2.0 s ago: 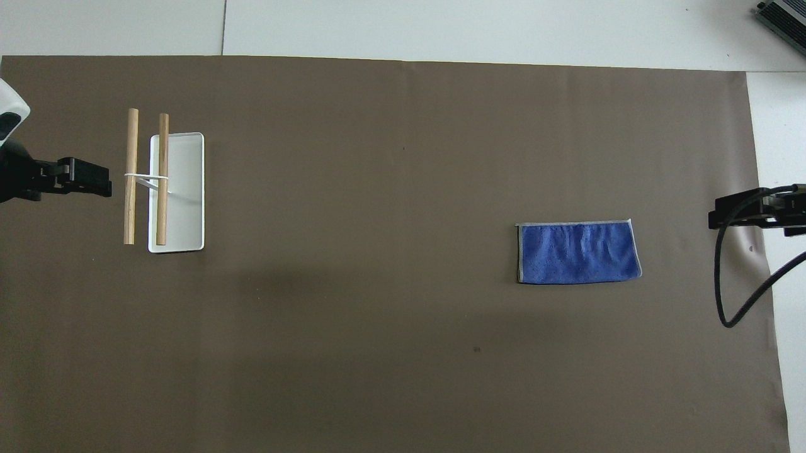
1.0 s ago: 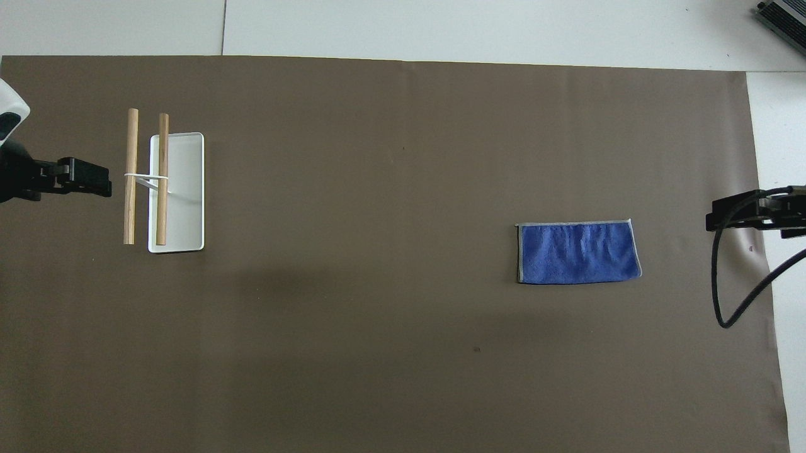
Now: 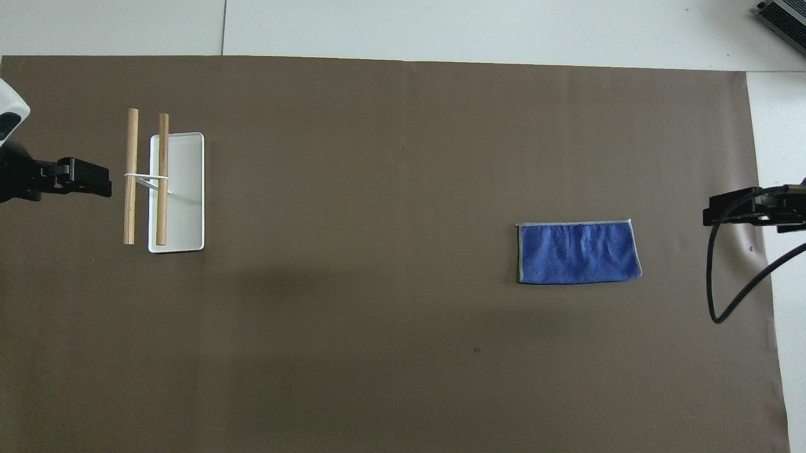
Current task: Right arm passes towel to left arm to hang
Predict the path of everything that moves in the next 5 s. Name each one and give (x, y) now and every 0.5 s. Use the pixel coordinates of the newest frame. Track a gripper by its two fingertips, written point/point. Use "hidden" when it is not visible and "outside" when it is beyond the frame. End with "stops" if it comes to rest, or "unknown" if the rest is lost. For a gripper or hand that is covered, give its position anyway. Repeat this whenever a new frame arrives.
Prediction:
blue towel: (578, 253) (578, 253) (578, 253) (578, 253) (578, 253) (574, 246) (560, 221) (527, 179) (464, 148) (387, 147) (346, 150)
robot's right gripper: (759, 217)/(693, 211) (665, 213)/(612, 214) (629, 227)/(584, 232) (616, 241)/(573, 246) (610, 253)/(572, 259) (591, 251)/(586, 252) (582, 224)/(580, 224) (534, 183)/(532, 183) (464, 144)/(463, 143) (389, 139)/(389, 137) (357, 145)/(357, 142)

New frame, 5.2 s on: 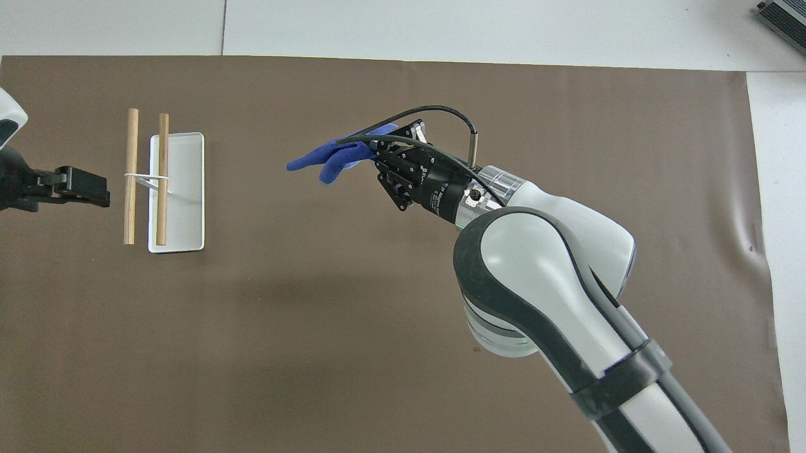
blue towel: (340, 152) (340, 152) (336, 155) (323, 160) (311, 150) (296, 147) (283, 154) (286, 154) (286, 155) (261, 166) (254, 169)
robot's left gripper: (101, 199)/(34, 204) (114, 180)/(53, 211) (146, 165)/(105, 215) (188, 128)/(167, 190) (210, 116)/(203, 180) (244, 114)/(244, 177) (247, 119)/(248, 164) (248, 131)/(249, 143) (247, 136)/(247, 137) (247, 136)/(246, 137) (217, 134)/(217, 135)
robot's right gripper: (358, 144)/(358, 142) (358, 144)/(358, 142) (358, 144)/(358, 142) (336, 150)/(336, 148) (329, 135)/(329, 132) (305, 148)/(306, 146) (305, 148)/(306, 145) (306, 147)/(307, 144) (311, 143)/(311, 141) (349, 154)/(345, 114) (430, 136)/(403, 107)

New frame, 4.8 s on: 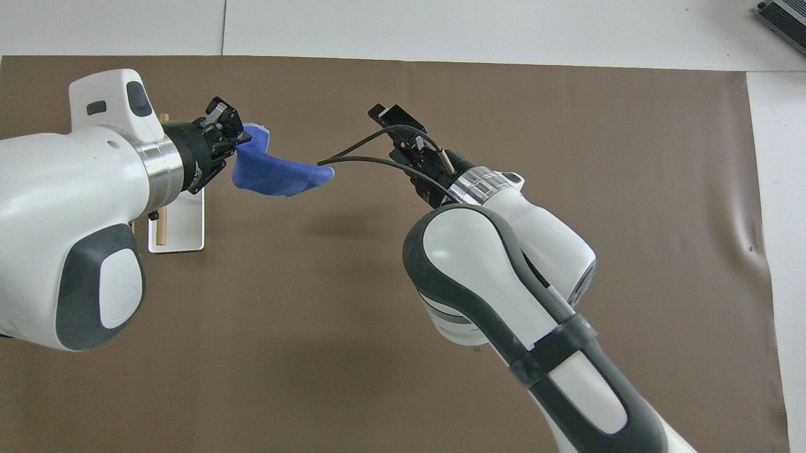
blue towel: (273, 170) (232, 169) (149, 190) (130, 191) (121, 183) (133, 174) (137, 170) (138, 168) (142, 168) (154, 174) (157, 175)
robot's left gripper: (241, 134)/(240, 136) (170, 137)/(169, 138) (98, 161)/(97, 162) (60, 168)/(60, 169) (46, 149)/(46, 150) (69, 143)/(69, 144) (69, 137)/(69, 138) (73, 131)/(73, 133) (74, 129)/(70, 136) (73, 109)/(56, 148) (72, 118)/(50, 154)
robot's right gripper: (395, 148)/(376, 111) (460, 120)/(425, 101) (534, 114)/(492, 115) (614, 119)/(563, 126) (693, 137)/(634, 136) (789, 192)/(720, 184) (778, 220)/(712, 207) (776, 220)/(710, 207) (777, 220)/(711, 208) (779, 219)/(712, 208) (792, 218)/(721, 208)

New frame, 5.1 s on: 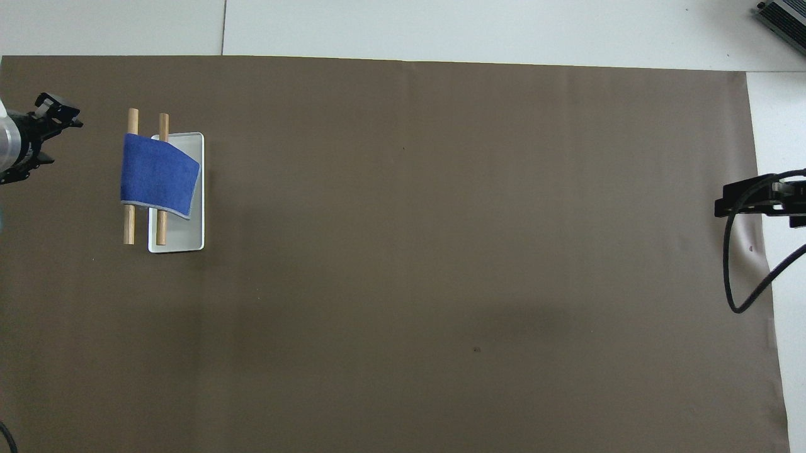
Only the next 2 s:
robot's left gripper: (71, 121)/(45, 155) (68, 136)/(27, 163) (78, 167)/(25, 184) (98, 174)/(36, 191) (80, 187)/(5, 197)

